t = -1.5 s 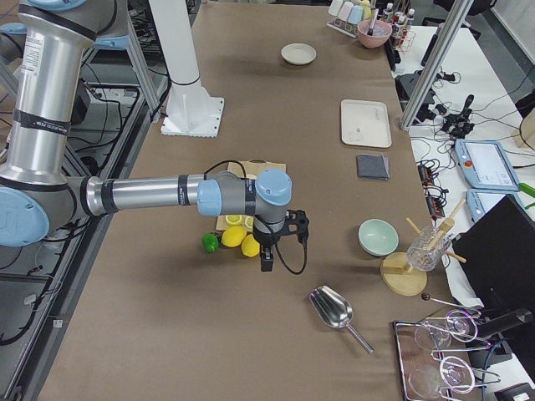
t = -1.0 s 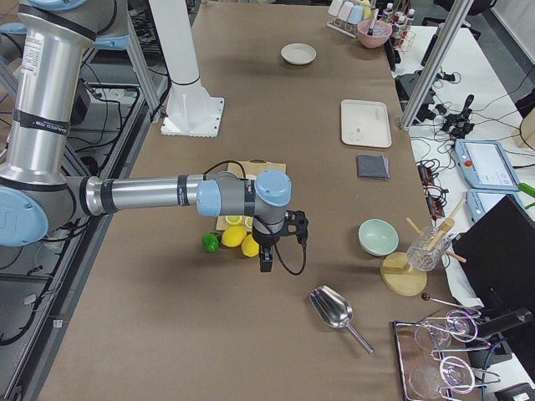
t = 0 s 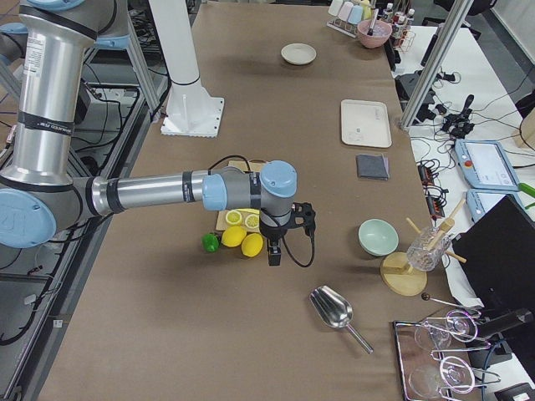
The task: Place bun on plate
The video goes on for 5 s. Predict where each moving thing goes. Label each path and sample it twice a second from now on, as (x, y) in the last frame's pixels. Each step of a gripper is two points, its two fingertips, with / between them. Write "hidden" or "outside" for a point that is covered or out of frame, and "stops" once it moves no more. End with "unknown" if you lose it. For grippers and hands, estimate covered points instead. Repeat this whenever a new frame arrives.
round cream plate: (298, 54) (298, 54) (298, 54) (298, 54) (298, 54) (298, 54) (297, 54) (296, 54) (298, 69) (301, 86) (300, 100)
robot's left gripper: outside outside outside (305, 2)/(301, 9) (303, 25)/(299, 31) (301, 38)/(299, 43) (299, 43)/(297, 47) (296, 47)/(296, 48) (304, 49)/(304, 50) (305, 69)/(305, 69) (295, 96)/(295, 96)
robot's right gripper: (270, 236)/(272, 263) (292, 224)/(296, 250) (292, 223)/(297, 251) (292, 213)/(295, 239) (292, 203)/(294, 228) stops

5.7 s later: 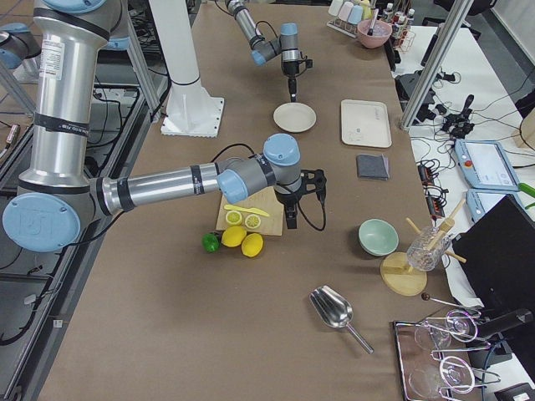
pale white bun: hidden hidden (249, 180) (249, 180) (249, 180) (249, 180) (249, 180) (249, 180) (249, 179) (253, 170) (256, 162)
robot's left gripper: (292, 102)/(292, 102) (296, 88)/(298, 89) (307, 51)/(308, 55) (314, 12)/(312, 20) outside outside outside stops
robot's right gripper: (292, 201)/(293, 226) (293, 194)/(294, 218) (292, 179)/(291, 201) (287, 162)/(284, 182) (280, 158)/(277, 176) (271, 163)/(267, 180) (259, 167)/(255, 183) (252, 171)/(249, 188) (249, 174)/(246, 190) (248, 177)/(245, 189) (253, 171)/(253, 175)

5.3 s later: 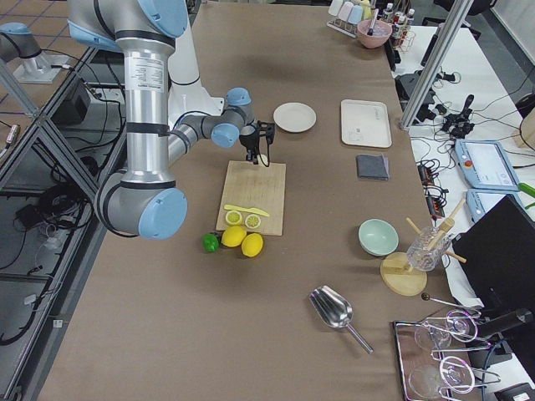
pale white bun: (258, 157) (271, 134) (284, 112) (287, 111) (288, 115) stops
robot's right gripper: (257, 161)/(257, 163) (269, 132)/(269, 133) (282, 112)/(282, 114) (287, 108)/(285, 114) (289, 106)/(286, 113) (303, 101)/(299, 112) (321, 109)/(317, 124) (328, 144)/(330, 161) (316, 198)/(322, 221) (280, 238)/(282, 266) (265, 250)/(264, 279)

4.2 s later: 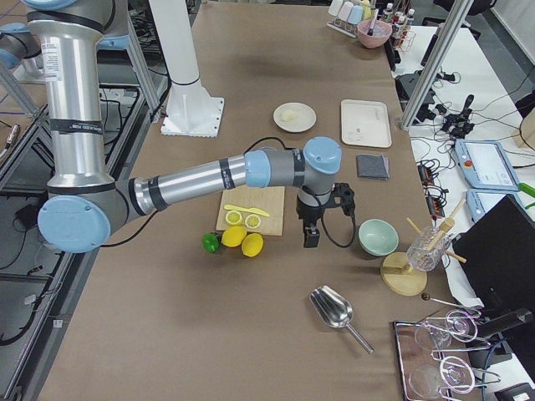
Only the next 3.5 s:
robot's right gripper: (301, 220)/(306, 246) (269, 246)/(269, 275) (265, 251)/(264, 280) (263, 258)/(261, 287) (263, 260)/(262, 289) (267, 259)/(266, 289) stops

